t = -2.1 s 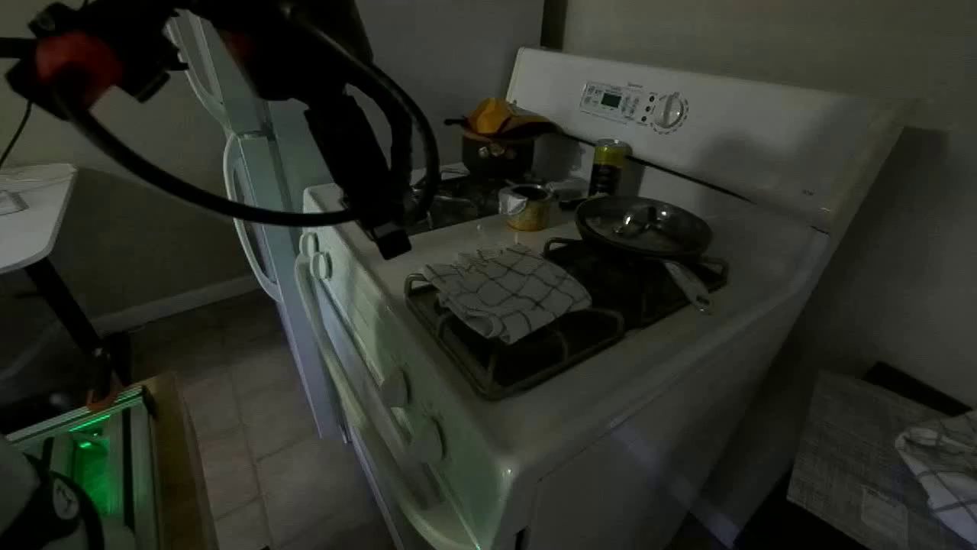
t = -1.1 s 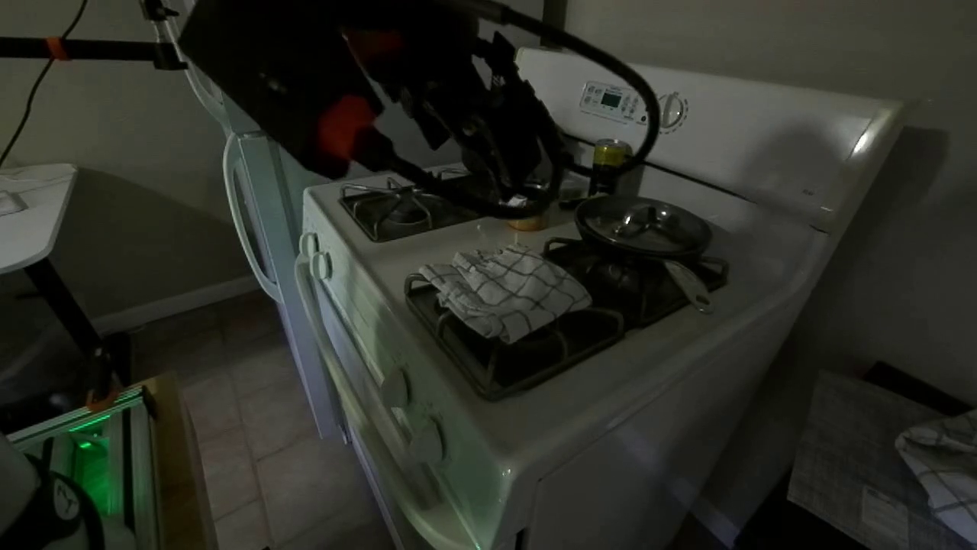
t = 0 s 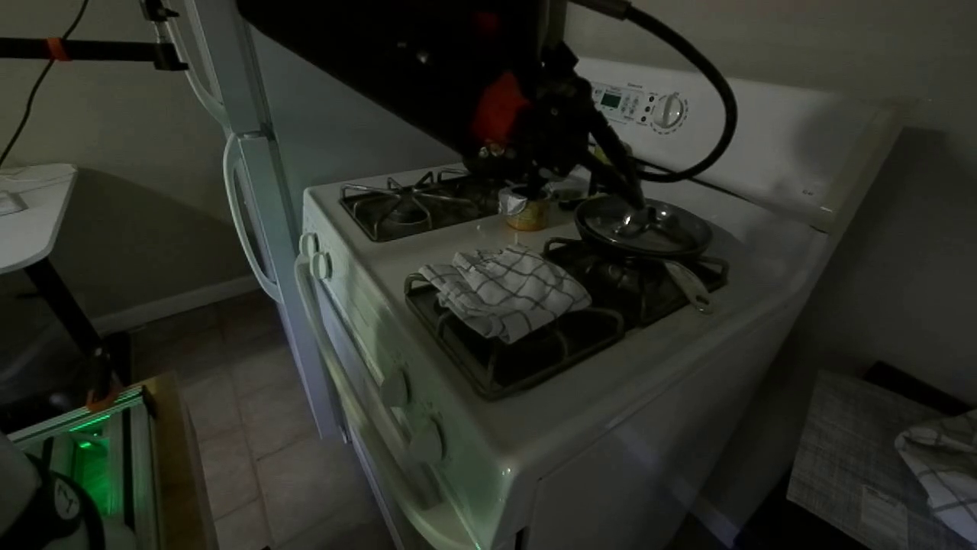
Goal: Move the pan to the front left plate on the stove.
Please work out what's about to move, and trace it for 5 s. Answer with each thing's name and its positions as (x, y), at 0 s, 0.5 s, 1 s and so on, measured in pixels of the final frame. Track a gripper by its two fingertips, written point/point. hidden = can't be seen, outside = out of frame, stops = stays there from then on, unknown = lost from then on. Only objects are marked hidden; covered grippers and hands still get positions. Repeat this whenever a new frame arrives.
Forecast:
gripper: (535, 187)/(457, 141) (579, 162)/(487, 131) (683, 162)/(585, 160) (747, 205)/(649, 215) (705, 234)/(619, 235) (699, 253)/(620, 250) (717, 267)/(638, 263) (714, 283)/(642, 280) (700, 282)/(639, 281) (673, 289)/(639, 288) (665, 290)/(642, 289)

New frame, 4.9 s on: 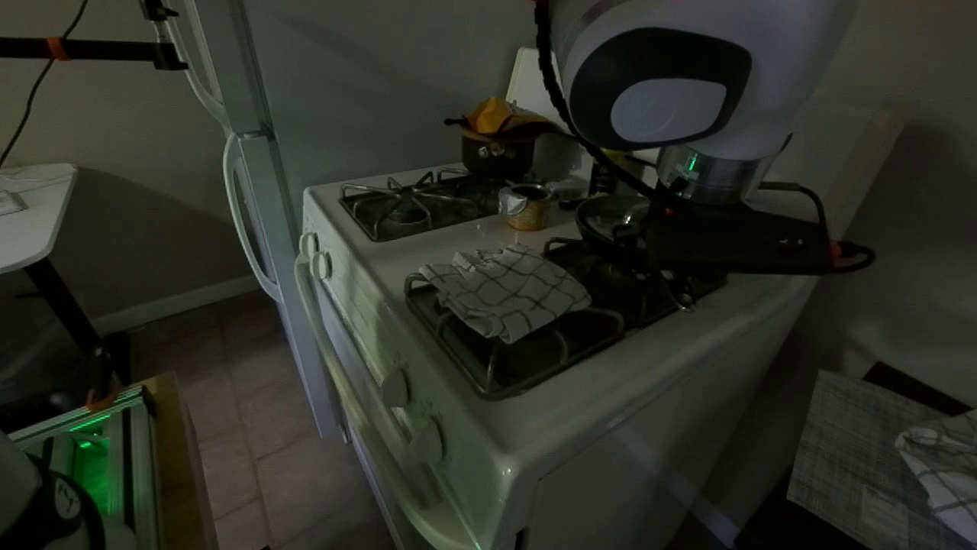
black frying pan with glass lid: (644, 235) (644, 235) (644, 235) (644, 235) (637, 234) (623, 231) (626, 226) (596, 202) (553, 171) (501, 142) (452, 141)
gripper: (665, 290)/(644, 289) (672, 291)/(626, 289) (654, 291)/(639, 291) (650, 287)/(642, 286) (651, 280)/(643, 279) (640, 273)/(633, 272) (663, 270)/(656, 270) (657, 247)/(649, 247) (646, 201)/(638, 203) (567, 150)/(560, 152) (493, 121)/(486, 123)

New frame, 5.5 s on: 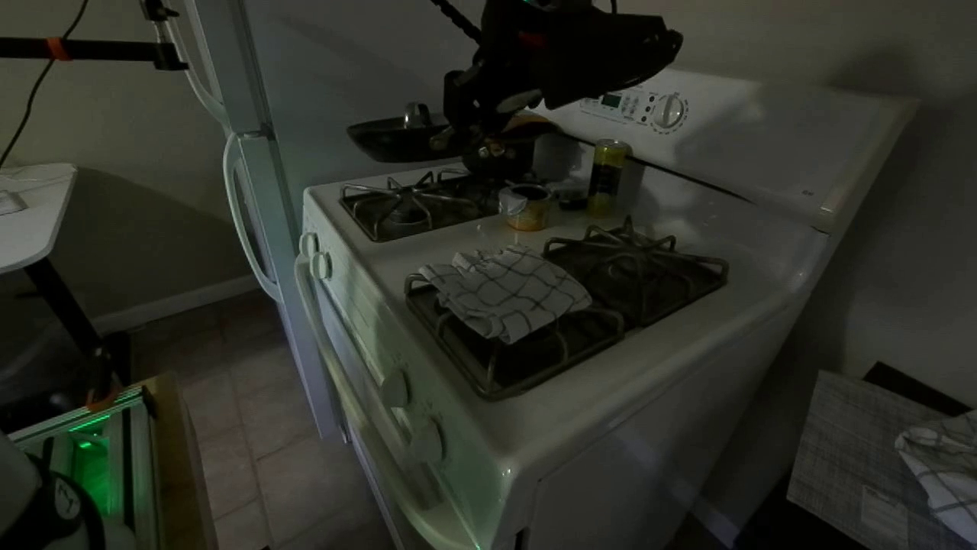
black frying pan with glass lid: (408, 141) (398, 156) (388, 139) (385, 147) (383, 156) (384, 162) (388, 165) (391, 166) (393, 167) stops
gripper: (485, 137)/(479, 139) (462, 160)/(456, 162) (434, 139)/(428, 141) (414, 147)/(408, 149) (419, 163)/(413, 164) (424, 175)/(418, 177) (430, 182)/(424, 184) (434, 188)/(430, 189) (434, 183)/(429, 185) (435, 188)/(431, 190) (438, 191)/(434, 192)

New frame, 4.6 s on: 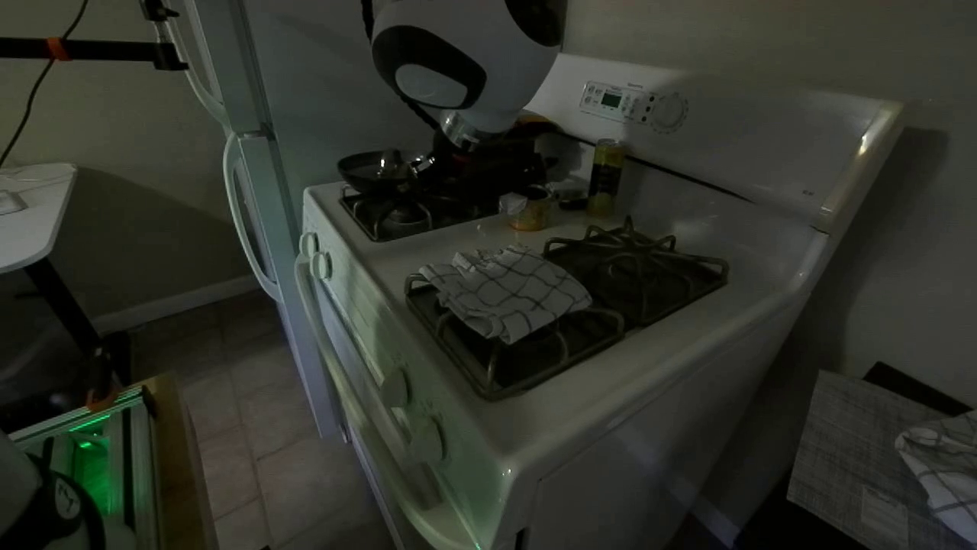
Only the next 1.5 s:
gripper: (436, 191)/(431, 192) (439, 190)/(434, 192) (442, 200)/(438, 201) (465, 198)/(435, 203)

